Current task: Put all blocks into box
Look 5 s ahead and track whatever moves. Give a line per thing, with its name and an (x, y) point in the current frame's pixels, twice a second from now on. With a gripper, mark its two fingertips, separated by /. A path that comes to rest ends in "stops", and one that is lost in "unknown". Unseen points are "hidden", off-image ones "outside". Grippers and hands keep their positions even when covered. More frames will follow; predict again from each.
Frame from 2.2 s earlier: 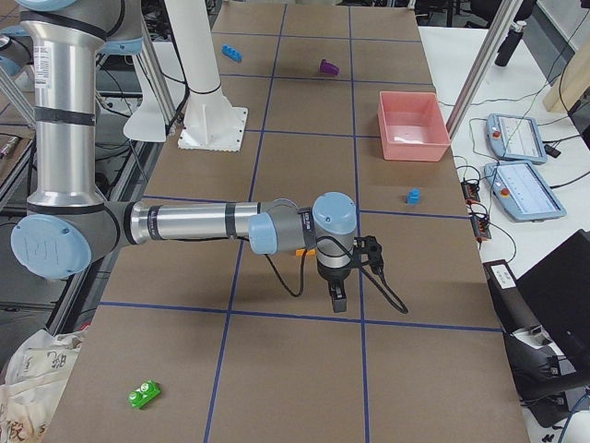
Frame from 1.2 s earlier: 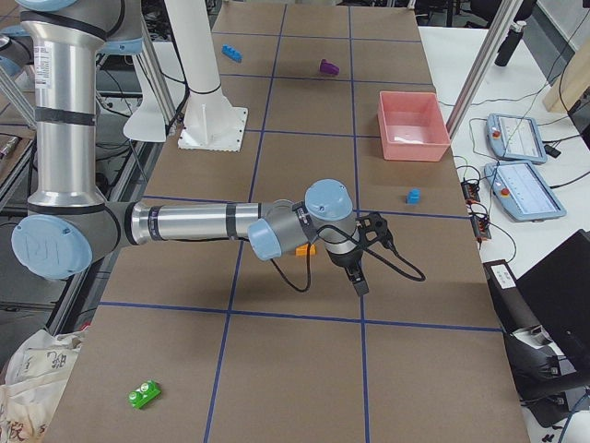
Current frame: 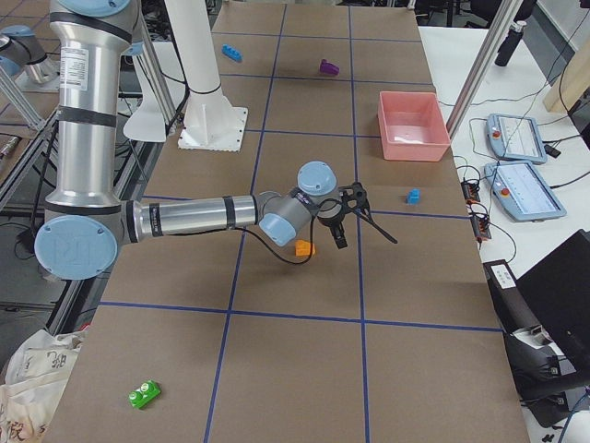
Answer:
orange block: (305, 248) (305, 248) (305, 248) (308, 244) (321, 228) (342, 198) (380, 145) (406, 125) hidden hidden hidden
robot's right gripper: (334, 218)/(342, 243) (320, 230)/(325, 252) (305, 235)/(309, 257) (301, 236)/(305, 256) (305, 239)/(306, 247) (339, 193)/(342, 201) (379, 139)/(381, 146) (405, 121)/(406, 127) (411, 130)/(413, 135) (408, 127)/(411, 137) (404, 116)/(408, 131)

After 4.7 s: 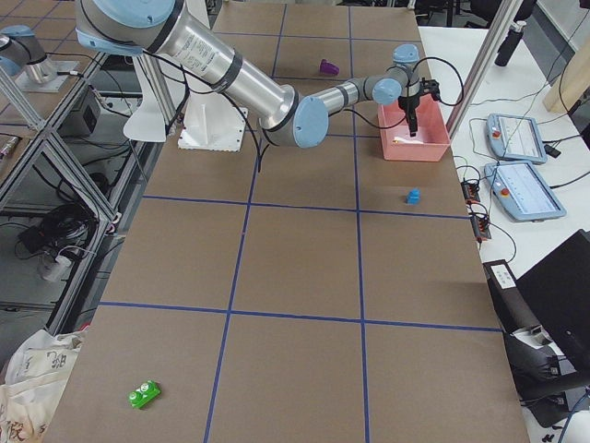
purple block: (329, 67) (329, 67) (329, 67) (329, 67) (329, 67) (329, 68) (340, 61) (368, 64) (404, 72) (408, 98) (404, 110)
robot's left gripper: outside outside (343, 17)/(340, 22) (334, 45)/(330, 53) (326, 59)/(323, 68) (326, 66)/(325, 70) (332, 61)/(330, 64) (366, 58)/(365, 61) (404, 71)/(405, 75) (409, 84)/(410, 89) (400, 83)/(402, 96)
robot's right gripper: (408, 122)/(412, 136) (397, 122)/(402, 138) (369, 156)/(375, 174) (351, 168)/(356, 187) (350, 171)/(356, 190) (350, 171)/(356, 190) (350, 171)/(357, 190) (351, 171)/(358, 190) (353, 172)/(359, 191) (365, 174)/(371, 193) (390, 181)/(396, 200)

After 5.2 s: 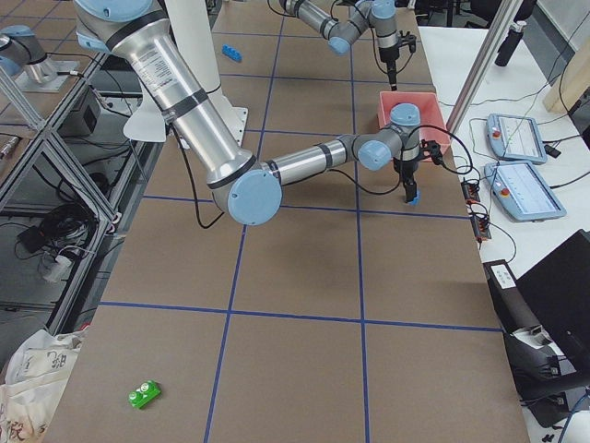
small blue block: (413, 197) (413, 197) (413, 197) (413, 197) (419, 193) (422, 159) (424, 120) (413, 125) (401, 134) stops
robot's left gripper: (392, 78)/(393, 89) (370, 54)/(366, 63) (366, 50)/(362, 59) (365, 51)/(362, 59) (365, 51)/(362, 59) (360, 46)/(356, 55) (355, 41)/(351, 49) (353, 40)/(349, 49) (339, 33)/(335, 41) (314, 16)/(311, 25) (295, 26)/(289, 35)
robot's right gripper: (403, 182)/(410, 200) (417, 184)/(422, 202) (414, 184)/(418, 201) (411, 190)/(413, 200) (414, 190)/(416, 197) (431, 148)/(433, 155) (423, 115)/(424, 121) (416, 113)/(416, 124) (409, 112)/(411, 128) (392, 138)/(397, 156) (362, 151)/(366, 170)

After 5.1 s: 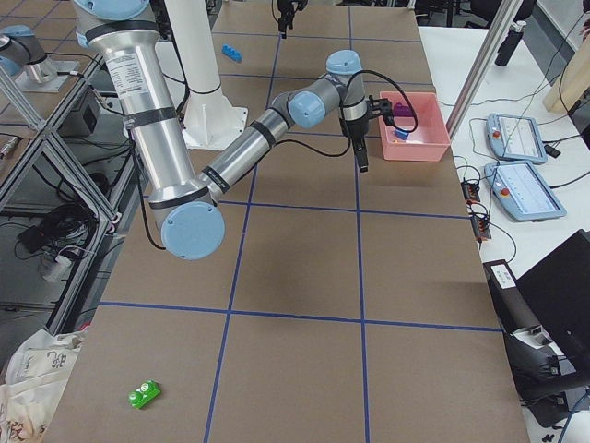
long blue block: (231, 54) (231, 54) (231, 54) (231, 54) (231, 54) (231, 54) (231, 54) (231, 54) (246, 58) (264, 63) (285, 69)
robot's left gripper: (289, 29)/(283, 38) (255, 43)/(247, 52) (242, 43)/(232, 53) (245, 44)/(235, 55) (242, 49)/(231, 59) (240, 52)/(231, 60) (240, 53)/(232, 59) (238, 54)/(234, 58) (241, 52)/(237, 56) (262, 55)/(259, 58) (296, 65)/(295, 68)

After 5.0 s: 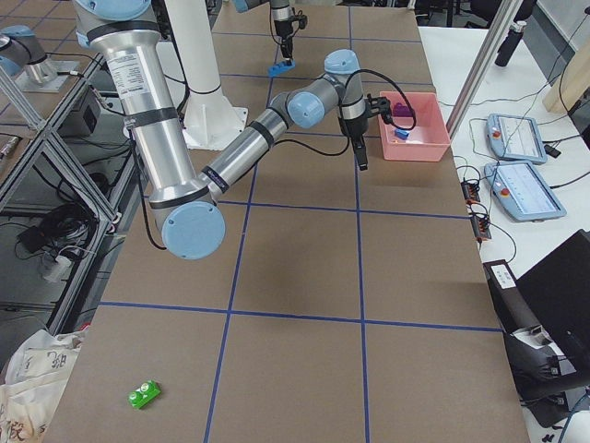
long blue block: (281, 68) (325, 75) (370, 82) (399, 89) (406, 99) (401, 114) (398, 118) stops
robot's left gripper: (293, 64)/(292, 67) (338, 75)/(337, 78) (386, 78)/(387, 82) (417, 78)/(418, 82) (417, 86)/(419, 91) (409, 95)/(411, 102) (402, 90)/(403, 104) (386, 61)/(381, 73) (373, 40)/(366, 50) stops
robot's right gripper: (359, 150)/(364, 169) (357, 155)/(362, 175) (348, 167)/(354, 186) (328, 188)/(334, 208) (300, 212)/(305, 236) (274, 242)/(277, 269) (250, 267)/(250, 296) (198, 317)/(197, 349) (155, 337)/(158, 369) (177, 350)/(182, 383) (172, 356)/(178, 388)

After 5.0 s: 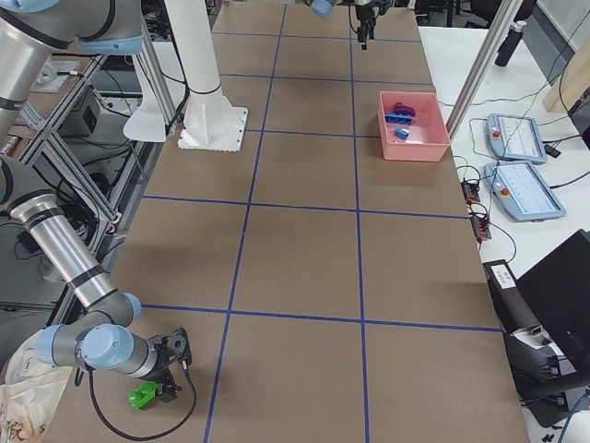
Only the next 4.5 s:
green block: (144, 394) (144, 394) (144, 394) (144, 394) (145, 393) (171, 388) (229, 352) (301, 285) (372, 218) (385, 155)
robot's left gripper: (371, 40)/(364, 50) (370, 40)/(364, 50) (369, 40)/(363, 50) (367, 39)/(361, 49) (367, 39)/(360, 48) (366, 39)/(360, 48) (363, 38)/(357, 47) (352, 32)/(345, 41) (351, 13)/(344, 21) outside/(345, 2)
robot's right gripper: (173, 356)/(179, 388) (162, 360)/(167, 393) (156, 369)/(158, 397) (150, 375)/(152, 400) (151, 383)/(152, 395) (172, 383)/(173, 396) (237, 367)/(237, 382) (331, 300)/(333, 314) (381, 210)/(383, 221) (392, 150)/(393, 159)

